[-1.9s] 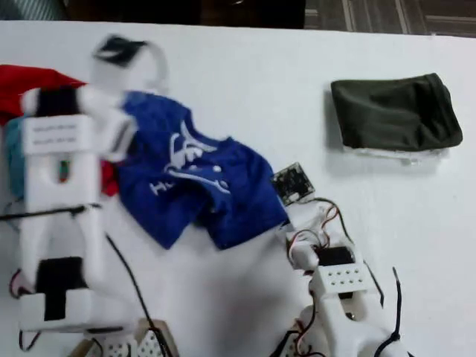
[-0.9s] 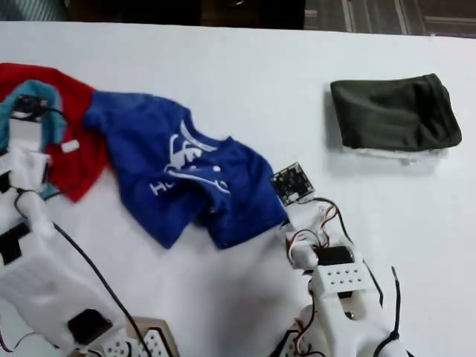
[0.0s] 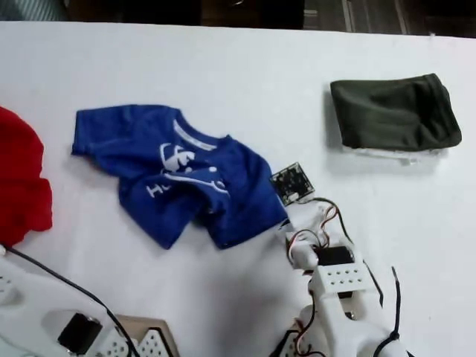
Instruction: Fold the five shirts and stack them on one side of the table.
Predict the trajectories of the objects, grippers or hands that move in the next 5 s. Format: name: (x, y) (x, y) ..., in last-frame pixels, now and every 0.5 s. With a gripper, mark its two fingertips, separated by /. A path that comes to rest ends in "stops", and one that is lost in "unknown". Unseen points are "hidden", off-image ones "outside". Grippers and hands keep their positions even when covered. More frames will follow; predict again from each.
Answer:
blue printed T-shirt: (181, 172) (181, 172) (181, 172) (181, 172) (181, 172) (181, 172) (180, 172) (173, 172) (164, 174) (160, 175) (156, 176)
left gripper: outside outside outside (54, 184)/(96, 182) (118, 210)/(155, 216) (152, 224)/(179, 234) (134, 216)/(147, 220) (81, 193)/(88, 195) (50, 189)/(62, 191) (61, 201)/(86, 202) (72, 213)/(110, 213)
right gripper: (283, 225)/(290, 223) (283, 225)/(290, 223) (283, 225)/(290, 223) (283, 225)/(290, 223) (283, 225)/(290, 223) (283, 225)/(290, 223) (283, 225)/(290, 223) (283, 225)/(290, 223) (284, 222)/(293, 219) (286, 214)/(299, 209) (288, 205)/(305, 199)

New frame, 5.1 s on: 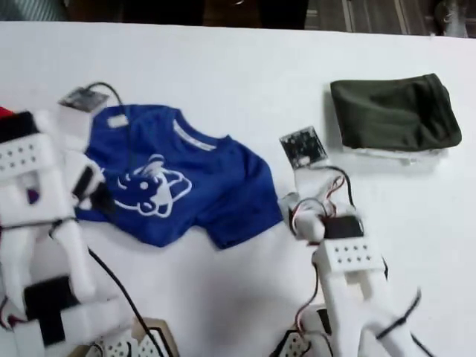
blue printed T-shirt: (155, 176) (155, 176) (155, 176) (172, 185) (181, 189) (185, 190) (189, 191) (200, 196) (214, 202) (227, 208) (225, 208)
left gripper: (74, 216)/(115, 216) (107, 235)/(141, 241) (120, 242)/(151, 251) (139, 241)/(163, 250) (150, 240)/(171, 250) (157, 239)/(177, 249) (164, 238)/(183, 249) (138, 242)/(161, 250) (105, 248)/(133, 251) (71, 253)/(104, 253) (80, 253)/(96, 254)
right gripper: (289, 204)/(306, 197) (259, 207)/(281, 193) (252, 204)/(261, 197) (314, 176)/(323, 173) (343, 169)/(351, 167) (349, 175)/(357, 173) (354, 181)/(363, 180) (369, 192)/(377, 191) (386, 204)/(394, 203) (403, 216)/(411, 216) (399, 215)/(407, 215)

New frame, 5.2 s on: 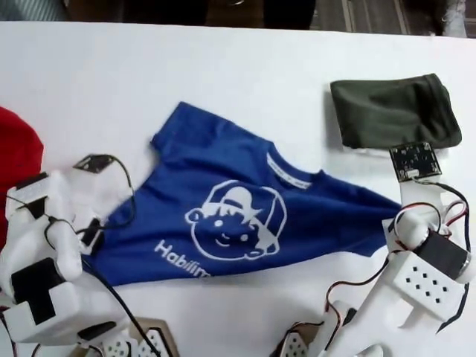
blue printed T-shirt: (224, 208) (233, 209) (233, 209) (233, 209) (233, 209) (234, 207) (238, 192) (242, 167) (247, 219) (251, 221) (251, 221)
left gripper: (84, 254)/(92, 255) (94, 249)/(100, 251) (94, 249)/(100, 251) (94, 249)/(100, 251) (93, 250)/(99, 252) (89, 248)/(94, 250) (85, 223)/(91, 225) (81, 182)/(87, 184) (109, 216)/(115, 219) (121, 227)/(127, 229) (121, 227)/(127, 229)
right gripper: (398, 214)/(405, 214) (389, 212)/(421, 210) (277, 132)/(306, 120) (198, 128)/(225, 114) (190, 134)/(207, 124) (192, 130)/(200, 126) (230, 93)/(238, 90) (286, 41)/(296, 37) (317, 178)/(325, 176) (309, 225)/(324, 219) (304, 225)/(328, 215)

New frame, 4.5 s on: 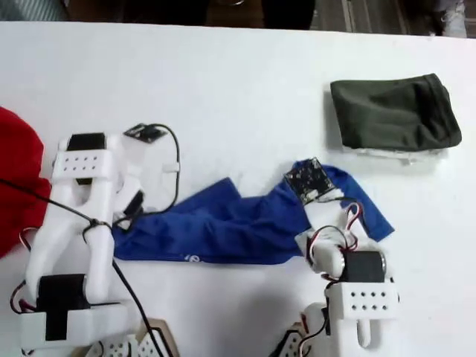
blue printed T-shirt: (251, 221) (251, 221) (251, 221) (251, 221) (251, 221) (251, 221) (250, 213) (249, 195) (236, 197) (217, 213) (213, 216)
left gripper: (121, 227)/(127, 229) (121, 227)/(127, 229) (121, 227)/(127, 229) (121, 227)/(127, 229) (121, 227)/(127, 229) (121, 227)/(127, 229) (118, 213)/(124, 215) (106, 173)/(113, 175) (94, 149)/(102, 152) (97, 199)/(103, 201) (95, 227)/(101, 229)
right gripper: (309, 225)/(324, 219) (304, 225)/(328, 215) (296, 222)/(322, 210) (300, 218)/(325, 206) (310, 210)/(329, 202) (314, 202)/(326, 197) (323, 177)/(330, 174) (352, 120)/(361, 118) (375, 84)/(386, 81) (292, 136)/(308, 129) (224, 174)/(245, 162)

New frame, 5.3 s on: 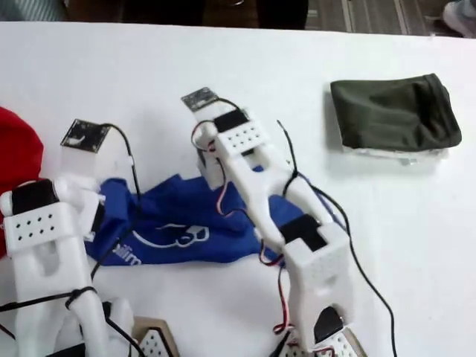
blue printed T-shirt: (213, 216) (213, 216) (214, 213) (217, 201) (225, 181) (248, 170) (253, 186) (258, 201) (254, 199) (250, 197) (243, 170)
left gripper: (90, 228)/(96, 230) (90, 228)/(96, 230) (90, 228)/(96, 230) (93, 221)/(99, 223) (104, 183)/(111, 185) (100, 144)/(107, 148) (73, 160)/(81, 165) (46, 176)/(56, 181) (67, 162)/(76, 166) (88, 147)/(96, 150) (120, 119)/(127, 122)
right gripper: (207, 178)/(231, 165) (204, 185)/(218, 178) (213, 173)/(221, 169) (247, 132)/(255, 128) (323, 94)/(331, 91) (399, 96)/(410, 94) (426, 120)/(437, 120) (452, 145)/(464, 146) (422, 120)/(434, 120) (393, 96)/(403, 94) (341, 68)/(350, 65)

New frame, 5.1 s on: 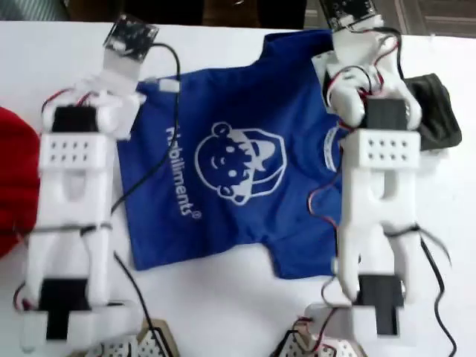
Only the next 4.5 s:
blue printed T-shirt: (242, 164) (242, 170) (242, 177) (243, 191) (244, 204) (245, 210) stops
left gripper: (127, 113)/(134, 115) (136, 106)/(142, 108) (141, 120)/(147, 121) (136, 154)/(142, 156) (132, 190)/(138, 192) (133, 226)/(139, 228) (138, 252)/(144, 254) (135, 257)/(153, 267) (114, 205)/(138, 212) (145, 233)/(161, 237)
right gripper: (329, 62)/(338, 60) (317, 77)/(324, 75) (312, 94)/(320, 91) (317, 122)/(324, 120) (323, 157)/(330, 156) (338, 219)/(346, 219) (334, 242)/(341, 242) (330, 248)/(348, 247) (339, 212)/(363, 208) (285, 242)/(307, 231)

